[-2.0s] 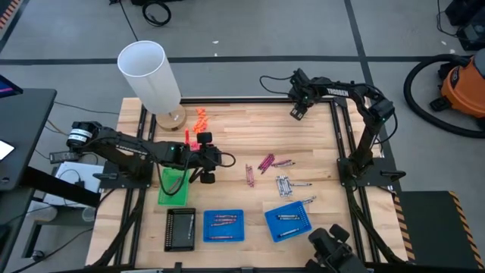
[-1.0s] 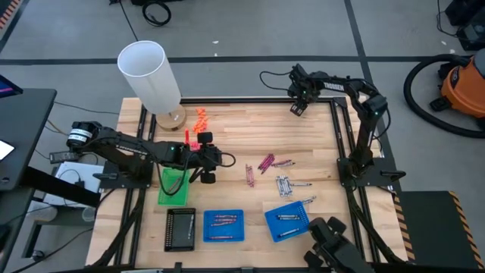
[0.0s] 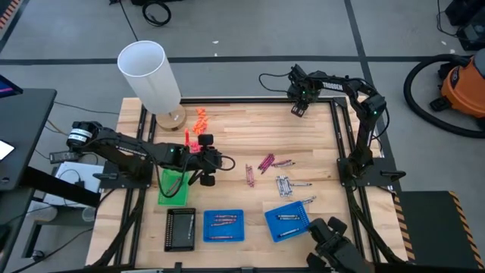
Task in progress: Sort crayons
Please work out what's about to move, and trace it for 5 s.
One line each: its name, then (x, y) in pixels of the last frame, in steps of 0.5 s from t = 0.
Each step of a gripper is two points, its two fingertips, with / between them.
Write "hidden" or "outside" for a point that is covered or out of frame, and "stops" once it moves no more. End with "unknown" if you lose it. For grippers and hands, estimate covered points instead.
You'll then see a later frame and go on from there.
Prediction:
light blue crayon: (283, 162) (283, 162) (283, 162) (283, 162) (283, 162) (283, 162) (283, 162) (283, 162) (283, 162) hidden (285, 225)
robot's left gripper: (222, 154)/(222, 161) (222, 154)/(222, 161) (221, 154)/(222, 161) (220, 157)/(220, 164) (220, 157)/(220, 164) (220, 157)/(220, 164) (219, 157)/(219, 164) (219, 157)/(219, 164) (223, 159)/(224, 166) (226, 179)/(227, 186) (232, 179)/(232, 187)
robot's right gripper: (302, 107)/(304, 103) (301, 112)/(303, 109) (298, 124)/(300, 121) (302, 147)/(303, 143) (304, 154)/(305, 149) (301, 151)/(302, 147) (301, 148)/(303, 144) (301, 150)/(301, 149) (293, 149)/(293, 148) (284, 183)/(284, 182) (288, 210)/(287, 209)

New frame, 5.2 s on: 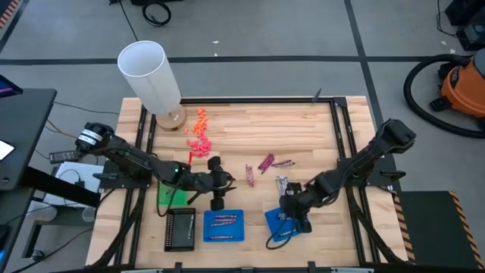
light blue crayon: (285, 165) (285, 165) (285, 165) (285, 165) hidden hidden hidden hidden (288, 217) stops
robot's left gripper: (236, 180)/(237, 187) (240, 179)/(241, 186) (240, 173)/(241, 180) (242, 171)/(242, 178) (241, 170)/(241, 176) (240, 171)/(240, 177) (232, 176)/(231, 183) (225, 179)/(224, 187) stops
robot's right gripper: (288, 216)/(288, 215) (291, 217)/(290, 212) (284, 190)/(284, 185) (285, 171)/(285, 167) (283, 169)/(283, 165) (285, 172)/(285, 170) (285, 170)/(285, 169) (281, 187)/(281, 187) (289, 215)/(289, 213) (297, 197)/(297, 193) (301, 187)/(302, 182)

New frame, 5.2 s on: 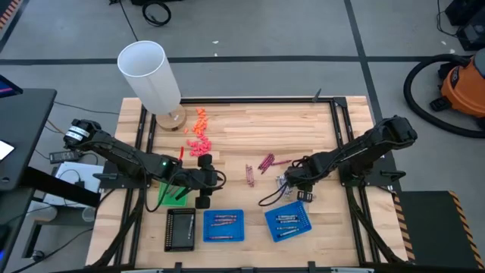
light blue crayon: hidden hidden (301, 184) hidden hidden (285, 208) (286, 212) stops
robot's right gripper: (302, 187)/(303, 181) (303, 184)/(303, 181) (303, 175)/(303, 174) (289, 176)/(289, 174) (280, 190)/(280, 188) (289, 215)/(288, 214) (294, 210)/(294, 206) (311, 196)/(311, 192) (316, 199)/(316, 195) (313, 199)/(313, 195) (312, 196)/(312, 196)

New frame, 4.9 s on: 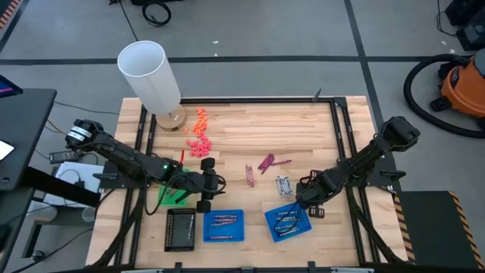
magenta crayon: (281, 163) (281, 163) (281, 163) (281, 163) (281, 163) (281, 163) (280, 163) (279, 164) (276, 167) (270, 172) (261, 176)
magenta crayon: (264, 162) (264, 162) (264, 162) (264, 162) (264, 162) (264, 162) (261, 160) (257, 158) stops
robot's right gripper: (312, 197)/(312, 196) (309, 191)/(309, 190) (290, 216)/(290, 214) (298, 208)/(297, 204) (287, 178)/(287, 173) (285, 166)/(285, 160) (288, 167)/(288, 164) (288, 167)/(288, 166) (287, 170)/(287, 169) (278, 177)/(278, 176) (276, 179)/(275, 178)

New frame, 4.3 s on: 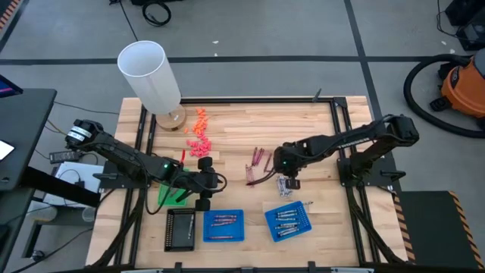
magenta crayon: (274, 170) (265, 174) (256, 179) (249, 177) (247, 175) (247, 175) (247, 175) hidden hidden hidden hidden
green plastic basket: (174, 187) (174, 187) (174, 187) (174, 187) (174, 187) (174, 187) (174, 187) (174, 187) (172, 187) (167, 187) (162, 187)
robot's left gripper: (222, 183)/(222, 190) (222, 183)/(222, 190) (229, 181)/(229, 188) (243, 174)/(244, 185) (247, 170)/(248, 181) (248, 173)/(248, 176) (248, 173)/(248, 174) (233, 178)/(233, 180) (207, 176)/(207, 177) (182, 182)/(182, 183) (185, 182)/(186, 183)
robot's right gripper: (282, 173)/(282, 172) (276, 179)/(276, 177) (266, 181)/(266, 180) (254, 179)/(253, 177) (251, 176)/(251, 175) (253, 177)/(253, 176) (253, 179)/(253, 175) (255, 179)/(255, 173) stops

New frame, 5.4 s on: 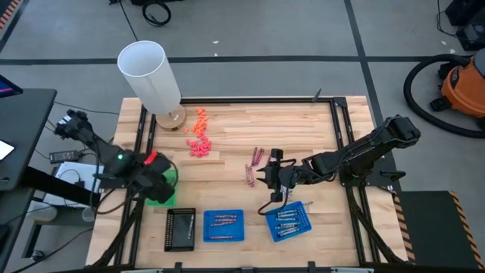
robot's left gripper: (165, 180)/(166, 181) (157, 194)/(158, 195) (163, 191)/(164, 192) (166, 184)/(169, 188) (178, 175)/(182, 181) (194, 165)/(198, 171) (216, 163)/(219, 170) (219, 158)/(222, 165) stops
robot's right gripper: (257, 178)/(257, 172) (256, 178)/(257, 172) (256, 178)/(256, 172) (256, 179)/(256, 172) (256, 179)/(256, 172) (257, 178)/(257, 172) (263, 173)/(263, 168) (265, 155)/(268, 150) (265, 160)/(269, 156) (267, 162)/(270, 159) (265, 169)/(265, 164)

